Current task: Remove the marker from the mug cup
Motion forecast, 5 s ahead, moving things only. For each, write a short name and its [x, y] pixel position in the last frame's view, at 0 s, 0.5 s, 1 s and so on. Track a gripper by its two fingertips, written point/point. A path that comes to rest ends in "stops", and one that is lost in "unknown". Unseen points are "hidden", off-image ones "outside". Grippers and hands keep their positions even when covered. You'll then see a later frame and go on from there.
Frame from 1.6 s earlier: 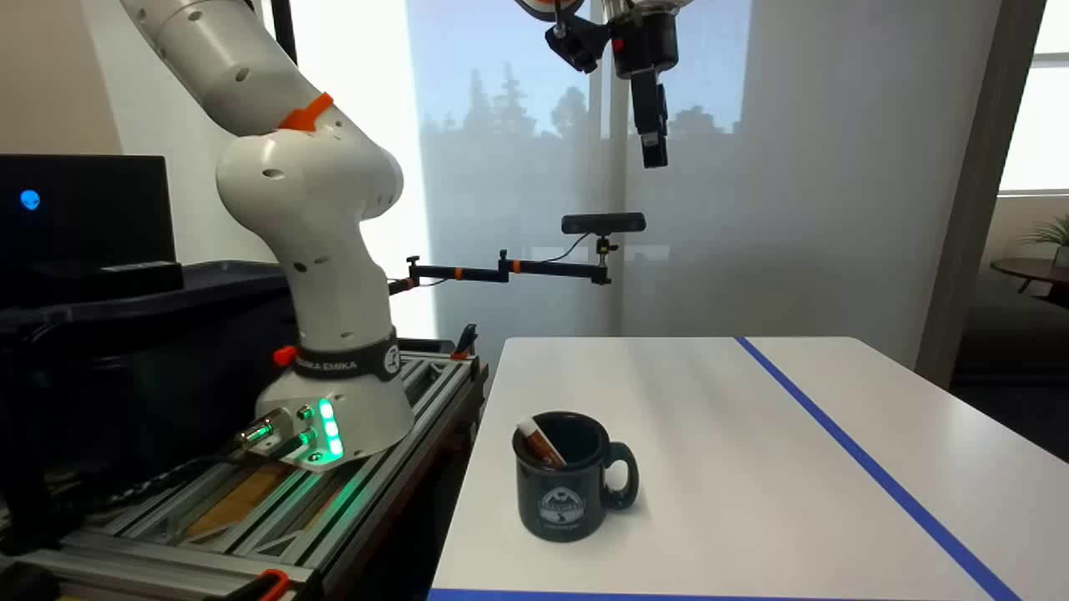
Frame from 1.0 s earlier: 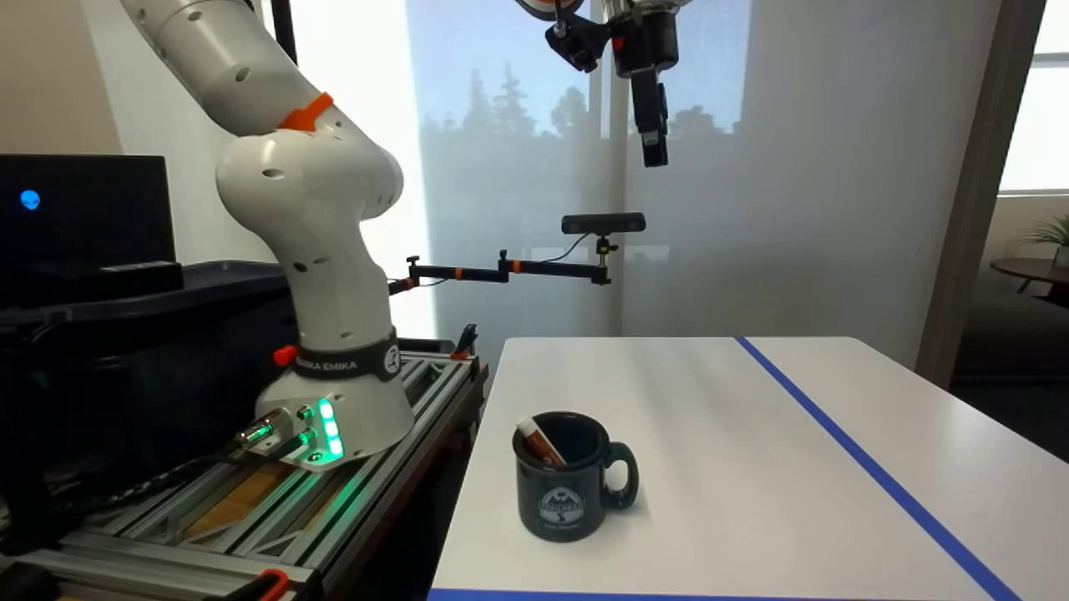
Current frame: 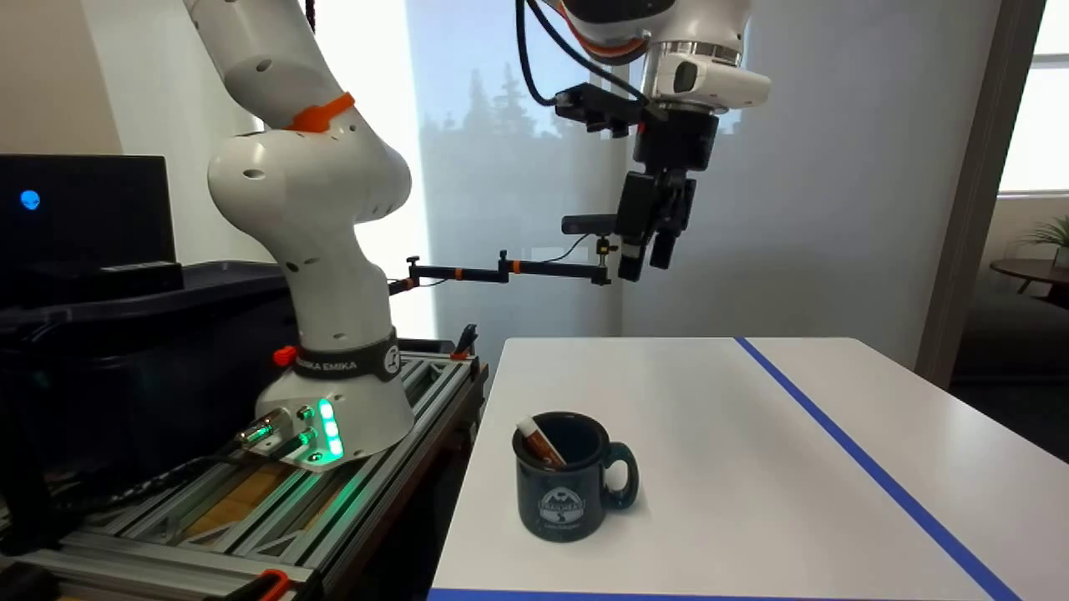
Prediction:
gripper: [629, 281]/[657, 271] [571, 353]/[611, 343] [545, 387]/[586, 374] [538, 410]/[575, 392] [540, 415]/[576, 396] [540, 424]/[570, 398] [534, 446]/[557, 408] [536, 449]/[549, 422] [537, 452]/[549, 424] [537, 454]/[545, 433] [537, 453]/[540, 443]

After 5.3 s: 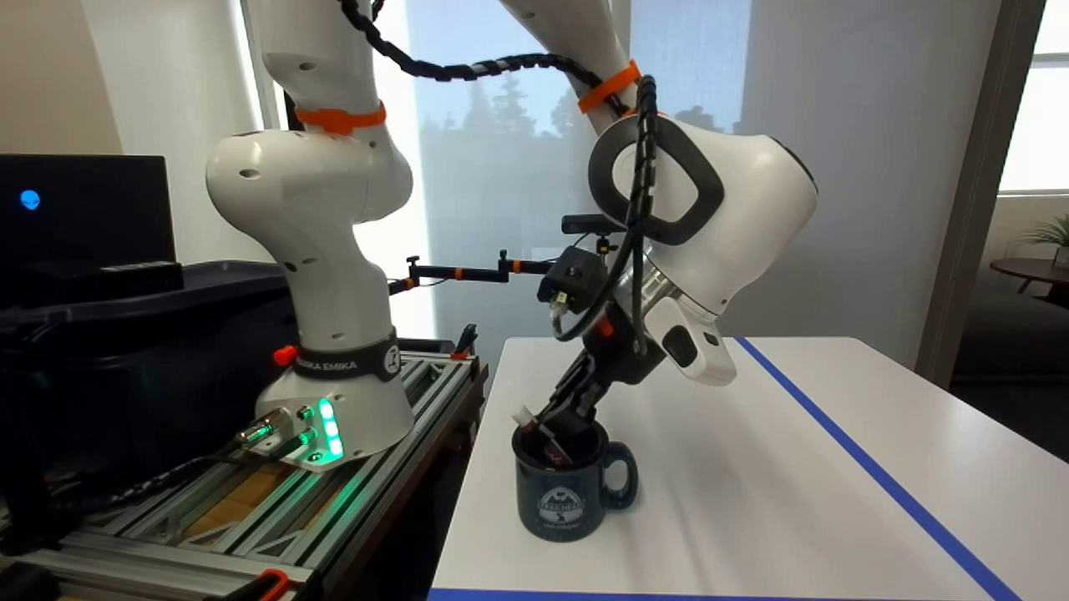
orange and white marker: [553, 452] [536, 400] [558, 361] [614, 379] [671, 398] [675, 436] [673, 451] stops
gripper: [532, 444]/[535, 434] [513, 391]/[517, 383] [535, 354]/[539, 348] [597, 358]/[599, 352] [652, 392]/[653, 385] [655, 435]/[655, 427] [651, 447]/[650, 436] [636, 447]/[633, 417] [626, 403]/[621, 375] [625, 369]/[619, 346] [625, 360]/[618, 338]

